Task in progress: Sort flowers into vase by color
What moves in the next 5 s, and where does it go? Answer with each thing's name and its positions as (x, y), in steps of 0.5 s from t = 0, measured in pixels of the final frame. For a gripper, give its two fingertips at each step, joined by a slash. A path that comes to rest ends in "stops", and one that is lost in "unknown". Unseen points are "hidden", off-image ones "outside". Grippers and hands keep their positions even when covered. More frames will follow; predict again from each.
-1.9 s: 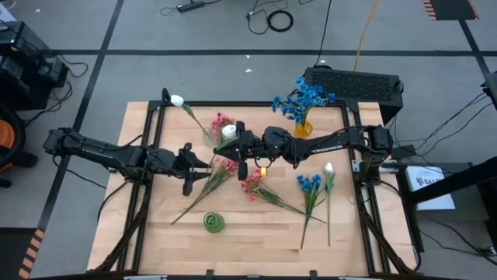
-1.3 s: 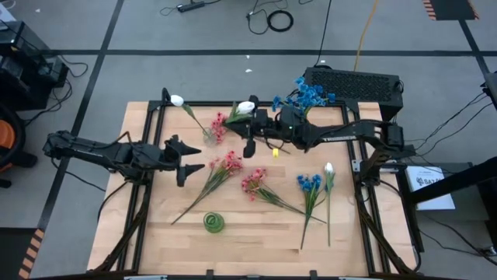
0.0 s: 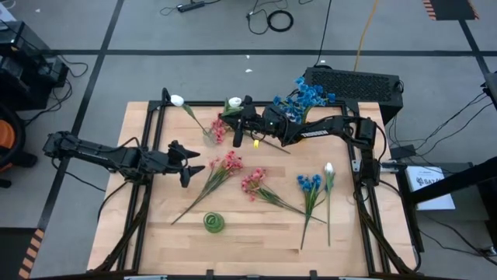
white tulip: (226, 116) (226, 119) (225, 121) (225, 121) (224, 121) (224, 121) (223, 120) (220, 119) (215, 120) (210, 121) (207, 122)
white tulip: (190, 114) (190, 114) (190, 114) (190, 114) (190, 115) (190, 115) (190, 115) (191, 115) (197, 115) (202, 115) (205, 115)
robot's right gripper: (219, 116)/(219, 114) (218, 118)/(221, 111) (227, 122)/(231, 109) (231, 116)/(234, 106) (223, 116)/(224, 113) (222, 117)/(223, 114) (224, 116)/(224, 115) (221, 113)/(221, 113) (219, 119)/(221, 116) (219, 123)/(225, 111) (243, 140)/(246, 126)

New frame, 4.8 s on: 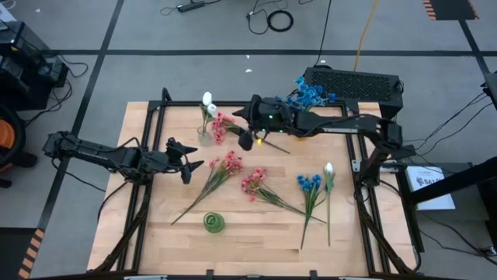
robot's left gripper: (197, 149)/(203, 162) (191, 146)/(199, 157) (184, 139)/(194, 146) (185, 138)/(192, 142) (190, 139)/(196, 142) (195, 140)/(200, 143) (197, 139)/(203, 143) (199, 141)/(204, 145) (198, 148)/(202, 152) (205, 157)/(209, 163) (206, 166)/(209, 171)
robot's right gripper: (227, 128)/(232, 115) (270, 170)/(270, 158) (280, 186)/(281, 177) (273, 184)/(273, 175) (273, 184)/(273, 175) (272, 183)/(272, 175) (271, 183)/(271, 175) (271, 184)/(271, 175) (275, 186)/(275, 177) (312, 201)/(317, 194) (323, 201)/(330, 197)

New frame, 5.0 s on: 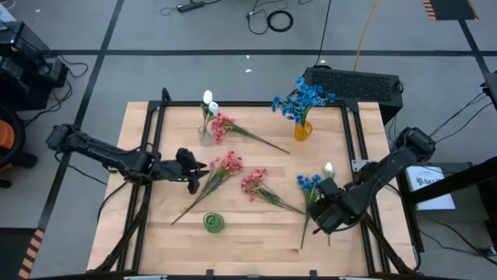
white tulip: (328, 194) (328, 194) (328, 194) (327, 194) (320, 183) (296, 172) (248, 166) (216, 162) (209, 167) stops
robot's left gripper: (206, 166)/(209, 171) (206, 171)/(208, 177) (207, 169)/(209, 175) (207, 169)/(210, 175) (207, 169)/(209, 175) (211, 167)/(213, 173) (216, 180)/(214, 188) (216, 165)/(214, 179) (217, 168)/(216, 179) (217, 165)/(217, 176) (218, 169)/(218, 173)
robot's right gripper: (323, 201)/(330, 197) (324, 205)/(331, 202) (327, 204)/(334, 201) (329, 205)/(332, 204) (334, 199)/(334, 199) (304, 179)/(304, 179) (260, 170)/(260, 170) (225, 167)/(225, 167) (220, 172)/(220, 172) stops

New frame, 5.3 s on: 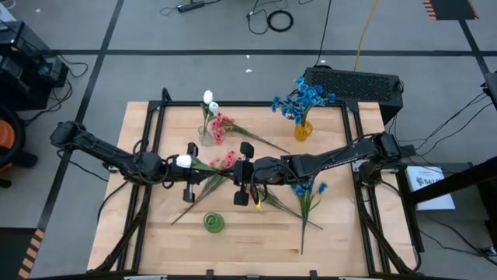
white tulip: (208, 167) (191, 148) (174, 128) (172, 122) (172, 119) (179, 121) (183, 118) (198, 121) stops
robot's left gripper: (218, 171)/(218, 172) (207, 154)/(207, 154) (185, 129)/(185, 129) (177, 121)/(177, 121) (179, 119)/(179, 120) (185, 120)/(186, 120) (188, 118)/(189, 120) (188, 117)/(195, 124) (184, 122)/(191, 131) (190, 141)/(192, 151) (194, 161)/(194, 171)
robot's right gripper: (219, 173)/(219, 172) (235, 171)/(238, 158) (246, 175)/(249, 159) (245, 174)/(248, 158) (244, 174)/(248, 158) (244, 174)/(248, 158) (244, 174)/(247, 158) (244, 174)/(247, 158) (249, 175)/(253, 160) (287, 186)/(295, 174) (303, 208)/(312, 199)

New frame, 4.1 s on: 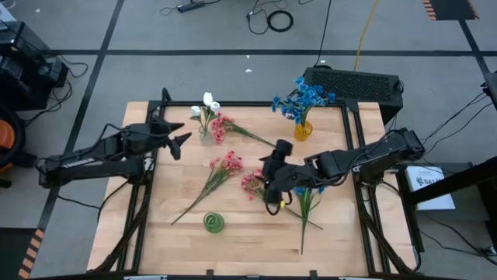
pink flower bunch: (216, 178) (216, 178) (216, 178) (216, 178) (216, 178) (217, 179) (218, 180) (221, 180) (223, 179) (224, 174) (227, 171)
robot's left gripper: (184, 124)/(191, 133) (191, 145)/(193, 155) (195, 164)/(195, 175) (193, 183)/(192, 193) (192, 188)/(194, 199) (195, 190)/(198, 201) (196, 190)/(200, 201) (195, 189)/(197, 197) (197, 191)/(197, 192) (197, 188)/(197, 188) (199, 186)/(199, 186)
robot's right gripper: (255, 176)/(259, 161) (293, 193)/(302, 182) (299, 211)/(308, 201) (279, 207)/(286, 197) (278, 204)/(285, 194) (278, 204)/(285, 194) (277, 205)/(284, 194) (277, 205)/(284, 194) (277, 205)/(284, 194) (280, 203)/(288, 193) (282, 202)/(290, 193)

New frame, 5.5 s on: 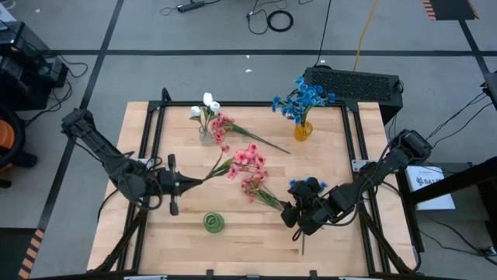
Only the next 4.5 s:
pink flower bunch: (229, 166) (212, 174) (193, 188) (186, 203) (204, 207) (221, 211) (233, 214) (234, 214) (235, 213) (236, 208)
robot's left gripper: (202, 182)/(202, 182) (200, 186)/(200, 186) (199, 209)/(199, 209) (203, 217)/(203, 217) (211, 221)/(211, 221) (219, 220)/(219, 220) (223, 218)/(223, 219) stops
robot's right gripper: (280, 201)/(288, 192) (255, 195)/(261, 181) (248, 191)/(251, 174) (249, 193)/(251, 175) (249, 193)/(251, 175) (248, 193)/(251, 175) (248, 194)/(251, 176) (247, 195)/(250, 178) (246, 205)/(246, 192) (231, 213)/(230, 203)

